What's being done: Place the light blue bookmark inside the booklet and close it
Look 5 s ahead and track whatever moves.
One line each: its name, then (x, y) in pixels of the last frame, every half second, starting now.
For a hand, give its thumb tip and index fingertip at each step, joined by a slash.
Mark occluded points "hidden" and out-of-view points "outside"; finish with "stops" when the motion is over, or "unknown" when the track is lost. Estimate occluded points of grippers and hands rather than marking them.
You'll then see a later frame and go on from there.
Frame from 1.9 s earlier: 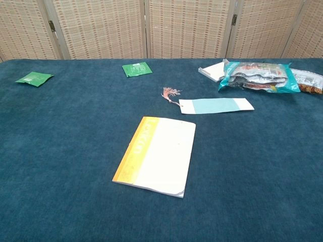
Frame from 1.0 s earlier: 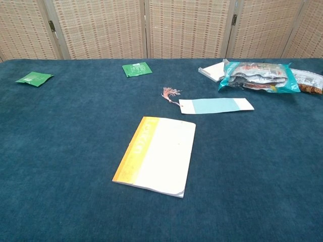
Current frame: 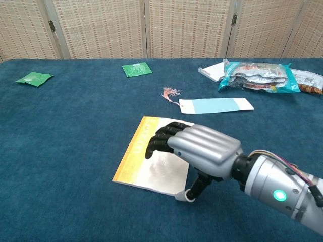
white and yellow booklet: (156, 154) (157, 153) (161, 146) (161, 145) (159, 139) (158, 135) (159, 132) (171, 130) (184, 130) (180, 135) (171, 140)
light blue bookmark with pink tassel: (216, 106) (216, 106) (216, 106) (216, 106) (214, 104) (213, 102) stops
five-fingered robot hand: (176, 197)/(147, 157) (169, 196)/(144, 161) (179, 183)/(156, 153) (180, 184)/(160, 157) (179, 170)/(166, 158) (179, 162)/(173, 157) (180, 151)/(177, 149) (197, 140)/(196, 139) (213, 135)/(210, 135) (184, 156)/(182, 158) (156, 176)/(138, 175)

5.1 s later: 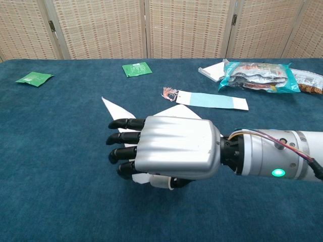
white and yellow booklet: (169, 141) (171, 139) (171, 138) (173, 137) (169, 141) (157, 155) (157, 152) stops
five-fingered robot hand: (150, 180)/(129, 177) (152, 174)/(80, 130) (178, 133)/(120, 75) (212, 130)/(174, 91) (173, 134)/(139, 125) (171, 147)/(138, 136) (195, 118)/(163, 86) (226, 106)/(202, 74) (227, 105)/(206, 78) (223, 108)/(205, 84) (221, 110)/(203, 86)

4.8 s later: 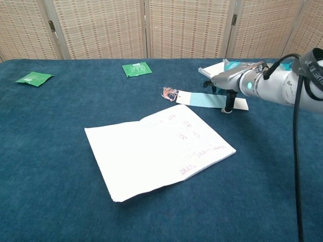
light blue bookmark with pink tassel: (212, 100) (212, 100) (210, 98) (207, 97) (205, 108) (215, 130) (221, 143) (201, 143) (188, 140) (185, 140) (185, 140)
five-fingered robot hand: (222, 110)/(204, 86) (220, 110)/(203, 87) (218, 108)/(201, 83) (218, 106)/(195, 79) (222, 117)/(187, 89) (238, 135)/(194, 111) (245, 143)/(200, 128) (224, 138)/(182, 132) (212, 129)/(169, 123) (200, 117)/(159, 108) (177, 104)/(149, 100)

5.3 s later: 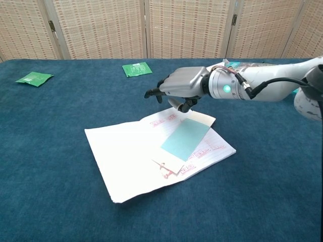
white and yellow booklet: (157, 152) (157, 152) (160, 156) (164, 166) (165, 176) (164, 179) stops
light blue bookmark with pink tassel: (185, 140) (185, 140) (188, 145) (195, 160) (199, 175) (199, 179) (199, 179) (199, 179) (199, 179) (197, 176) (190, 160)
five-fingered robot hand: (169, 100)/(145, 97) (170, 105)/(148, 102) (183, 109)/(160, 106) (200, 120)/(173, 118) (215, 134)/(181, 122) (225, 148)/(177, 119) (231, 177)/(170, 145) (233, 185)/(173, 157) (232, 187)/(178, 166) (228, 183)/(180, 167) (214, 164)/(171, 150)

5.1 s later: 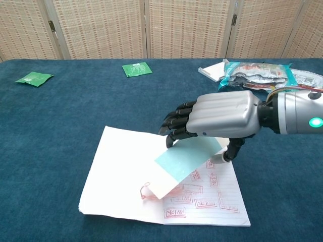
light blue bookmark with pink tassel: (188, 156) (188, 164) (195, 177) (191, 180) (190, 187) (184, 203) (189, 199) (194, 182) (190, 177) stops
five-fingered robot hand: (211, 160)/(169, 147) (209, 163)/(165, 155) (217, 169)/(172, 169) (210, 168)/(167, 175) (209, 174)/(166, 184) (204, 186)/(157, 200) (209, 181)/(164, 195) (212, 165)/(168, 175) (207, 154)/(157, 159) (211, 150)/(159, 146) (212, 149)/(161, 141)

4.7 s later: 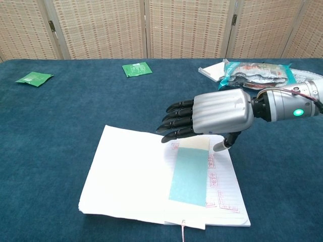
light blue bookmark with pink tassel: (190, 177) (190, 177) (184, 178) (183, 178) (183, 178) (183, 178) (183, 178) (182, 178) (181, 174) stops
five-fingered robot hand: (214, 149)/(162, 141) (210, 150)/(159, 141) (198, 147)/(148, 137) (191, 144)/(137, 128) (186, 191)/(114, 175) (187, 220)/(107, 206) (186, 238)/(102, 228) (180, 237)/(97, 230) (175, 231)/(94, 219) (176, 225)/(92, 212) (199, 196)/(122, 174)

